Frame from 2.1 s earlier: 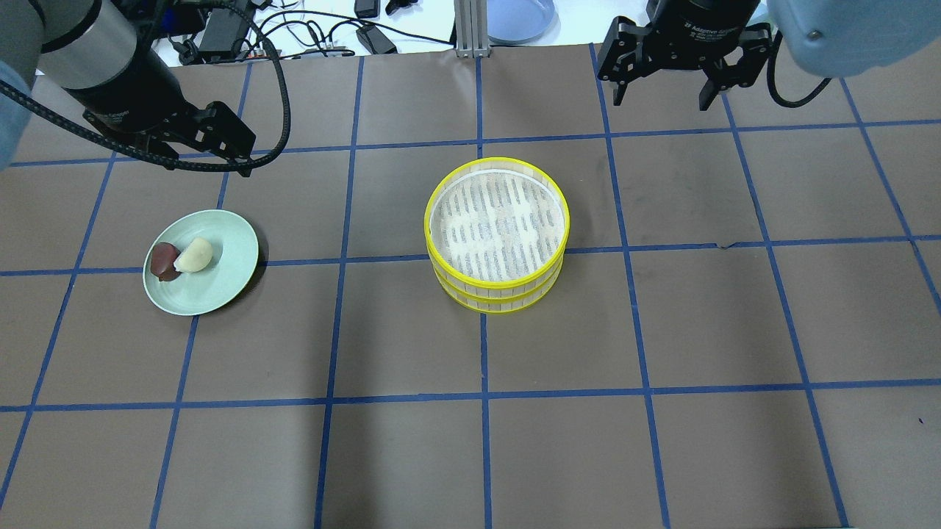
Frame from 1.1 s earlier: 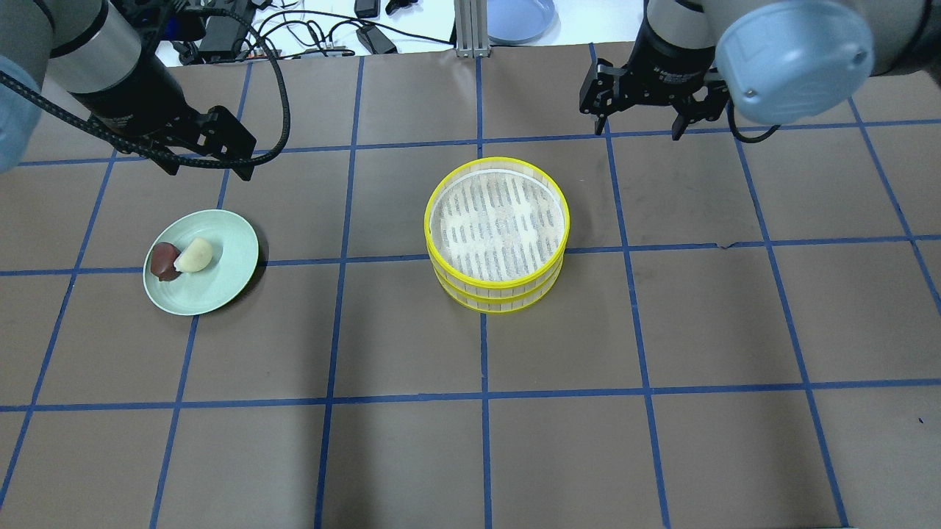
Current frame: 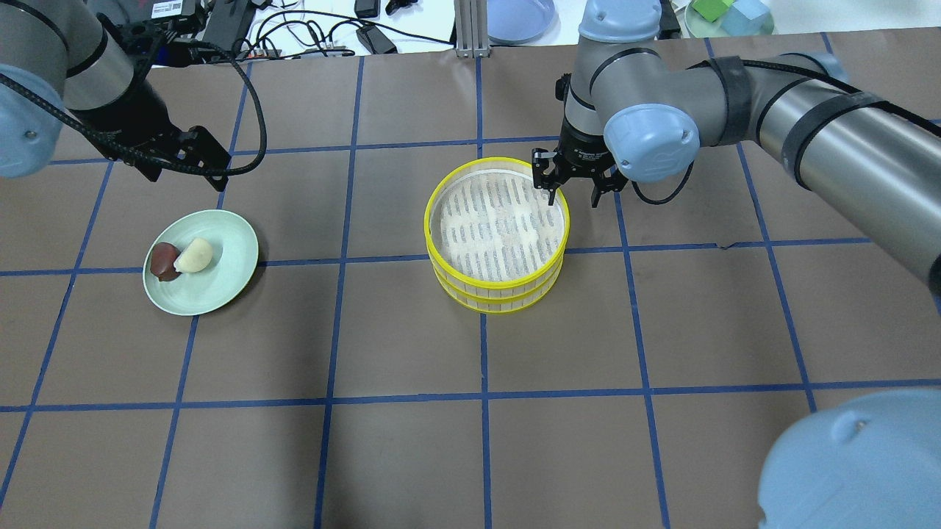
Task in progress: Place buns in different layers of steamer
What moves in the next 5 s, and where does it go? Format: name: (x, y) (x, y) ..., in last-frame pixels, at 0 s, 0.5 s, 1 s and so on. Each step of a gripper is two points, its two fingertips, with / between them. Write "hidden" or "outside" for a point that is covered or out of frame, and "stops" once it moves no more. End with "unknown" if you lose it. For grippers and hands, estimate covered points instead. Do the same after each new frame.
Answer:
yellow-rimmed steamer tier: (497, 228) (498, 216) (499, 204) (531, 189) (594, 162) (608, 158) (612, 159) (615, 160) (619, 165) (627, 168) (635, 170)
white bun: (194, 256) (194, 256) (194, 256) (194, 257) (193, 258) (200, 241) (210, 220) (225, 198) (372, 167) (419, 190) (466, 212)
robot's left gripper: (163, 178)/(225, 186) (168, 189)/(219, 204) (164, 205)/(203, 227) (170, 227)/(204, 247) (178, 235)/(207, 253) (191, 245)/(202, 251) (196, 220)/(200, 222) (275, 169)/(278, 169) (376, 154)/(379, 154) (458, 179)/(461, 178) (469, 197)/(478, 194)
robot's right gripper: (553, 198)/(596, 201) (558, 205)/(585, 206) (566, 208)/(572, 209) (590, 182)/(596, 182) (679, 153)/(685, 154) (699, 151)/(706, 151) (699, 152)/(706, 152) (702, 154)/(709, 153) (703, 155)/(710, 155) (705, 157)/(712, 157) (721, 154)/(728, 154)

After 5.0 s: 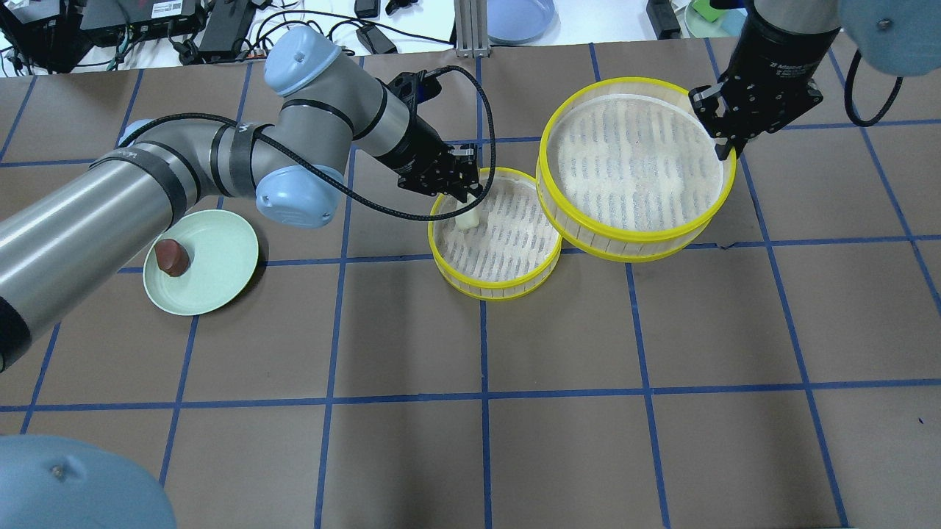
yellow-rimmed steamer tier: (635, 170) (635, 173) (614, 179) (552, 183) (504, 192) (493, 207) (497, 213) stops
white bun: (468, 213) (487, 224) (468, 209) (470, 211) hidden hidden hidden hidden hidden hidden hidden
brown bun: (172, 257) (172, 257) (172, 257) (172, 257) (172, 257) (172, 257) (172, 258) (173, 263) (171, 249) (186, 224) (207, 196)
robot's left gripper: (469, 197)/(479, 194) (444, 193)/(488, 179) (336, 177)/(385, 172) (198, 182)/(248, 189) (151, 212)/(200, 221) (150, 238)/(197, 244) (155, 246)/(200, 252) (170, 251)/(190, 254) (172, 244)/(180, 245) (177, 219)/(181, 219) (213, 183)/(218, 183)
robot's right gripper: (721, 154)/(728, 154) (722, 156)/(729, 155) (713, 166)/(720, 165) (628, 176)/(634, 176) (570, 187)/(576, 187) (564, 201)/(569, 201) (567, 210)/(572, 210) (564, 213)/(570, 213) (564, 214)/(569, 214) (557, 211)/(582, 211) (562, 170)/(627, 171)

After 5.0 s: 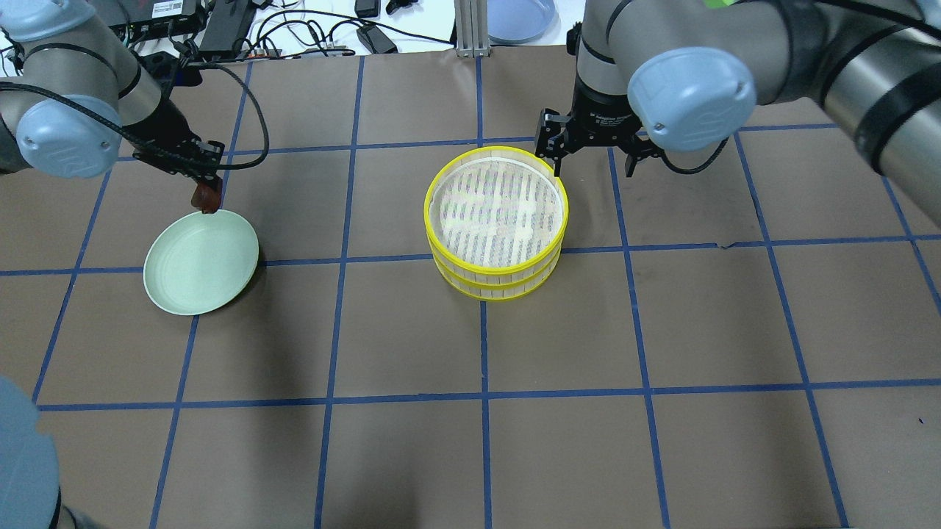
brown bun: (207, 195) (335, 175) (431, 187) (463, 225) (524, 203) (531, 198) stops
robot's left gripper: (216, 182)/(221, 182) (334, 162)/(339, 161) (435, 175)/(440, 173) (451, 185)/(479, 169) (428, 183)/(478, 154) (331, 155)/(390, 141) (227, 140)/(295, 134) (182, 143)/(255, 135) (203, 143)/(273, 128) (196, 140)/(266, 126) (172, 150)/(246, 143)
robot's right gripper: (563, 169)/(629, 169) (597, 130)/(673, 131) (612, 125)/(690, 125) stops

